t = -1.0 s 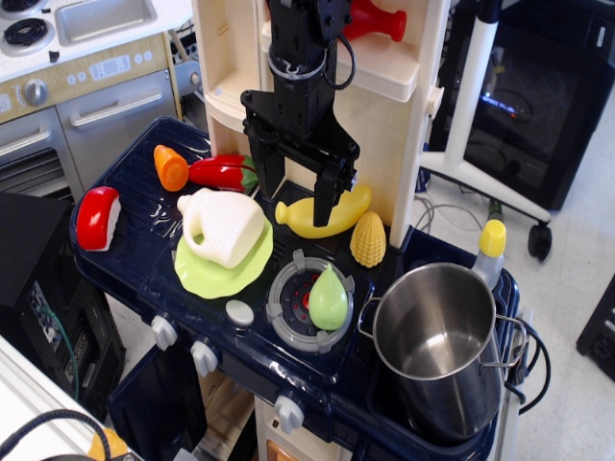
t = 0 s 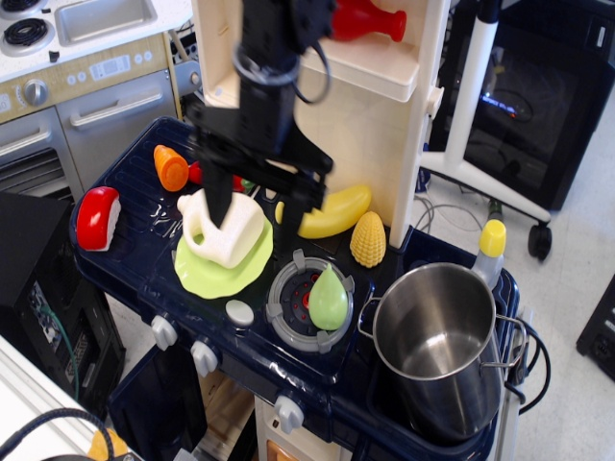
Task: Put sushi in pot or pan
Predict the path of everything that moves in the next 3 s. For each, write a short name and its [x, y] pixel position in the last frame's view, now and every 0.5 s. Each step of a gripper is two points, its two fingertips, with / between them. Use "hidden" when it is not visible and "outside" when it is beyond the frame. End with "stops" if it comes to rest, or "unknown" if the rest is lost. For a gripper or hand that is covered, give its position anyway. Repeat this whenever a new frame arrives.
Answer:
red and white sushi: [98, 219] [98, 219] [98, 219] [97, 219] [92, 220] [98, 217] [168, 196]
black gripper: [218, 228]/[285, 251] [119, 175]/[182, 202] [74, 180]/[131, 197] [64, 205]/[117, 221] [60, 233]/[110, 246] [73, 233]/[116, 244] [140, 209]/[189, 222]

